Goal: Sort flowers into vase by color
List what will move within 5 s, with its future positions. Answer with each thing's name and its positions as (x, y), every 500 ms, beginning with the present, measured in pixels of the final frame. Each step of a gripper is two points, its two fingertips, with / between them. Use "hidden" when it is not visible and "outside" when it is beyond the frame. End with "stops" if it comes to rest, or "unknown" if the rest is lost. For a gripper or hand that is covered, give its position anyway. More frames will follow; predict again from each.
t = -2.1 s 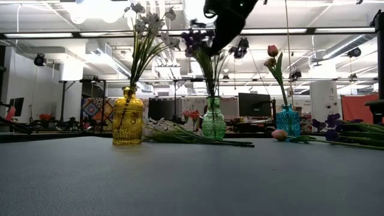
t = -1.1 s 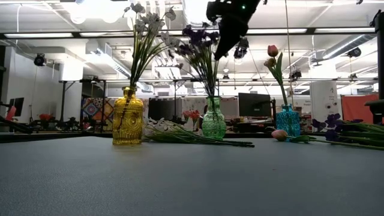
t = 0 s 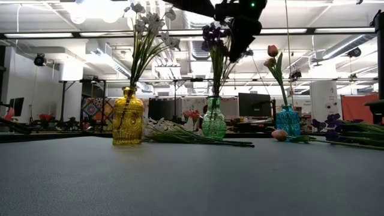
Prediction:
purple flower bunch: (220, 58) (214, 58) (206, 58) (203, 58) (203, 58) (204, 58) (205, 56) (207, 54) (206, 51) (205, 53) (205, 56)
robot's left gripper: (192, 6)/(212, 13) outside outside (172, 13)/(173, 11) (180, 35)/(180, 34) (187, 48)/(187, 47) stops
robot's right gripper: (232, 61)/(231, 57) (224, 58)/(221, 54) (219, 56)/(218, 52) (218, 56)/(219, 53) (216, 54)/(218, 54) (214, 53)/(216, 53) (215, 52)/(217, 52) (217, 43)/(220, 45) (217, 45)/(220, 47) (208, 47)/(212, 47) (209, 56)/(214, 52)

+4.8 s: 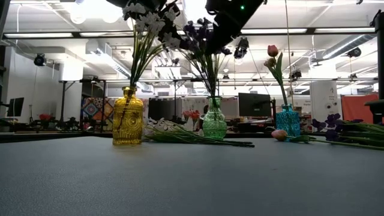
purple flower bunch: (205, 56) (205, 55) (205, 54) (206, 52) (207, 49) (207, 46) (207, 45) (207, 46) (208, 49) (210, 55) (210, 53)
robot's left gripper: (188, 47)/(188, 47) (187, 49)/(187, 48) (186, 51)/(186, 50) (185, 52)/(185, 52) (185, 53)/(185, 53) (185, 53)/(185, 53) (186, 65)/(186, 65) (185, 66)/(185, 66) stops
robot's right gripper: (206, 54)/(210, 53) (215, 60)/(217, 53) (216, 58)/(218, 51) (215, 54)/(218, 47) (219, 55)/(222, 47) (217, 51)/(222, 42) (215, 56)/(220, 52) (207, 40)/(214, 41) (212, 35)/(217, 37) (220, 41)/(226, 50) (226, 45)/(224, 45)

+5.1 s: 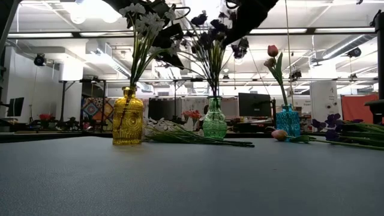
robot's left gripper: (183, 67)/(183, 68) (183, 67)/(183, 68) (183, 67)/(183, 68) (183, 67)/(183, 68) (183, 67)/(183, 68) (180, 60)/(180, 60) (166, 37)/(166, 37) outside outside outside outside
robot's right gripper: (225, 42)/(223, 44) (223, 28)/(223, 44) (227, 0)/(222, 31) (227, 14)/(228, 43) (239, 17)/(237, 49) (251, 2)/(245, 30) (250, 8)/(243, 27) (267, 27)/(266, 46) (257, 80)/(262, 90) (228, 111)/(238, 112) (205, 132)/(219, 129)

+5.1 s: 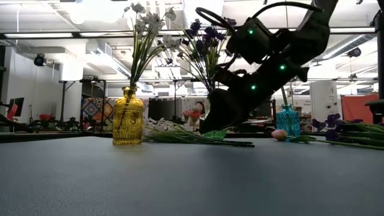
white flower bunch: (185, 134) (192, 124) (200, 115) (207, 105) (210, 35) (186, 6) (179, 2) hidden hidden hidden hidden
white flower bunch: (187, 136) (193, 128) (198, 119) (204, 111) (207, 42) (182, 15) (176, 7) hidden hidden hidden hidden
robot's left gripper: outside (134, 4)/outside outside outside outside outside outside outside outside outside outside
robot's right gripper: (201, 132)/(215, 129) (201, 146)/(209, 144) (223, 149)/(224, 149) (268, 106)/(268, 106) (287, 38)/(287, 40) outside outside outside outside outside outside

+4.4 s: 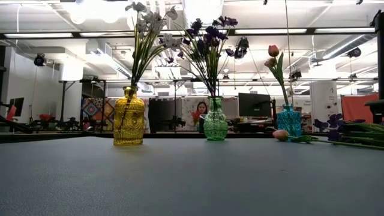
white flower bunch: hidden hidden hidden (223, 17) (170, 15) (135, 18) (157, 40) (137, 68) (192, 123) stops
white flower bunch: hidden hidden hidden (209, 20) (159, 20) (126, 24) (146, 40) (124, 74) (177, 143) stops
robot's left gripper: outside outside outside outside outside outside outside (168, 31)/(174, 23) (134, 46)/(135, 34) (112, 105)/(106, 106) (99, 136)/(93, 141)
robot's right gripper: outside outside outside outside outside outside/(204, 1) (216, 2)/(216, 18) (232, 7)/(230, 22) (241, 24)/(239, 36) (241, 26)/(239, 38) (239, 23)/(237, 36)

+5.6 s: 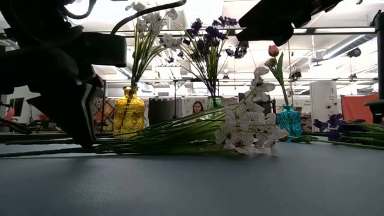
white flower bunch: (193, 123) (195, 121) (216, 68) (149, 27) (113, 7) (137, 12) (162, 19) (164, 23) (176, 17) (200, 20) (208, 36)
robot's left gripper: (92, 144)/(90, 146) (95, 136)/(95, 136) (117, 95)/(117, 95) (118, 36)/(118, 36) outside outside outside outside outside outside outside
robot's right gripper: (239, 23)/(237, 36) (239, 23)/(237, 36) (243, 50)/(249, 53) (250, 71)/(256, 72) (245, 41)/(245, 51) outside/(219, 17) outside outside outside (198, 26)/(198, 26) (196, 22)/(196, 22)

